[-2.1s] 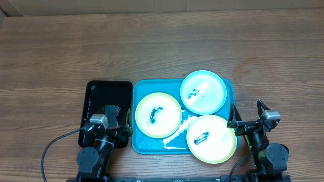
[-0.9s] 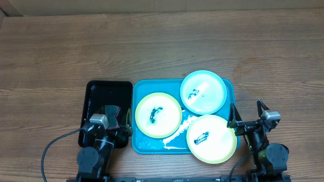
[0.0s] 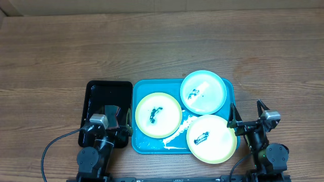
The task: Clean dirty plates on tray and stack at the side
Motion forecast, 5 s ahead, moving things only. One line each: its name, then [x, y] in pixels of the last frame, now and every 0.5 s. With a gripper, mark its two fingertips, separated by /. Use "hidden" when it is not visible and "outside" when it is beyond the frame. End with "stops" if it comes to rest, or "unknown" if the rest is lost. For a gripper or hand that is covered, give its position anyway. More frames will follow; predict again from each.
robot's left gripper: [103, 107]/[128, 110] [102, 107]/[127, 110] [98, 106]/[123, 107] [91, 100]/[119, 100] [98, 84]/[127, 83] [110, 84]/[136, 82] [102, 91]/[125, 87] [101, 96]/[122, 92] [104, 96]/[127, 93] [105, 97]/[126, 94] [108, 100]/[122, 98]
robot's right gripper: [232, 104]/[257, 101] [224, 110]/[248, 104] [220, 87]/[243, 82] [201, 72]/[223, 72] [195, 86]/[220, 84] [190, 82]/[215, 79] [185, 92]/[211, 89] [164, 111]/[186, 109] [166, 121]/[183, 120] [169, 119]/[180, 119] [175, 119]/[175, 119]

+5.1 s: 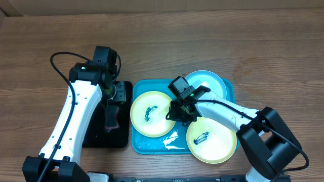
green and pink sponge: [112, 118] [112, 118] [112, 118] [112, 118] [112, 118] [114, 116] [116, 110] [129, 109] [146, 109] [152, 111] [151, 112]
robot's left gripper: [111, 100]/[118, 99] [112, 116]/[124, 114] [112, 111]/[127, 109] [103, 117]/[120, 113] [104, 118]/[119, 114] [112, 115]/[112, 115] [114, 110]/[114, 110] [124, 97]/[124, 97] [151, 101]/[151, 101] [156, 104]/[156, 104] [156, 104]/[156, 104]
robot's right gripper: [175, 119]/[175, 119] [175, 120]/[176, 120] [175, 120]/[175, 120] [175, 121]/[175, 121] [175, 121]/[175, 121] [175, 122]/[175, 122] [175, 122]/[175, 122] [184, 116]/[184, 116] [183, 115]/[183, 115] [177, 113]/[177, 113] [178, 114]/[178, 114]

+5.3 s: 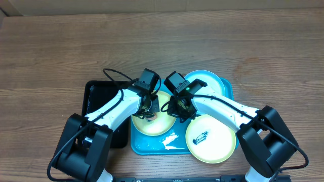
green and pink sponge: [151, 113] [151, 116] [161, 117] [153, 117] [142, 117] [141, 112] [161, 115] [148, 114] [141, 109] [156, 101] [156, 114]
robot's left gripper: [148, 111]/[148, 111] [152, 110]/[152, 110] [168, 116]/[168, 116] [154, 116]/[154, 116] [135, 114]/[135, 114] [141, 108]/[142, 108] [164, 113]/[165, 113] [147, 111]/[147, 111] [135, 108]/[135, 108] [158, 98]/[158, 98] [159, 112]/[159, 112]

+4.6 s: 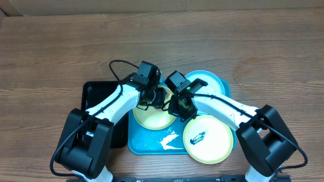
yellow plate: [155, 108] [155, 108] [153, 108] [154, 110] [155, 112] [155, 114] [155, 114] [160, 107] [166, 97] [168, 94] [169, 93]
green and pink sponge: [160, 100] [154, 114] [145, 116] [139, 114] [128, 115] [116, 116] [118, 114] stops
robot's left gripper: [162, 100]/[162, 100] [156, 116]/[156, 116] [144, 114]/[144, 114] [145, 100]/[145, 100] [117, 100]/[118, 100] [114, 113]/[114, 113] [102, 116]/[124, 106] stops
robot's right gripper: [178, 115]/[178, 115] [178, 115]/[178, 115] [175, 115]/[176, 115] [177, 116]/[177, 116] [177, 116]/[177, 116] [179, 118]/[179, 118] [178, 115]/[178, 115] [182, 104]/[182, 104] [187, 90]/[187, 90] [184, 82]/[184, 82] [178, 85]/[178, 85]

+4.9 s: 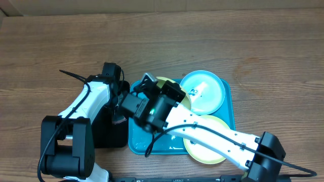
yellow plate: [170, 94] [169, 90] [169, 88] [184, 78] [235, 47] [285, 57] [273, 74] stops
robot's right gripper: [179, 86]/[179, 86] [177, 84]/[177, 84] [175, 87]/[175, 87] [203, 74]/[203, 74] [265, 58]/[265, 58] [302, 73]/[303, 73] [290, 86]/[293, 90] [287, 73]/[297, 83] [250, 71]/[277, 86] [230, 89]/[257, 101] [222, 130]/[246, 140]

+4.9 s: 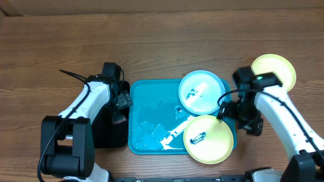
yellow plate: [208, 139] [206, 135] [204, 132] [192, 141] [181, 127] [181, 125] [176, 128] [169, 125] [162, 122] [160, 121] [161, 120]
light blue plate: [201, 93] [201, 89] [201, 86] stops
green and pink sponge: [118, 113] [118, 113] [118, 113] [118, 113] [118, 113] [119, 116] [116, 111] [130, 107] [145, 103] [154, 105] [158, 110]
robot's left gripper: [103, 113]/[124, 103] [103, 113]/[124, 103] [103, 114]/[124, 104] [103, 114]/[124, 104] [103, 114]/[124, 104] [116, 111]/[116, 111] [111, 105]/[112, 105] [134, 99]/[134, 99] [147, 102]/[147, 102] [153, 116]/[153, 116] [155, 117]/[155, 117]
robot's right gripper: [221, 124]/[247, 134] [219, 138]/[237, 147] [225, 146]/[225, 146] [216, 148]/[216, 148] [205, 128]/[205, 129] [203, 124]/[204, 124] [198, 126]/[198, 126] [186, 125]/[186, 125] [182, 127]/[182, 127] stops

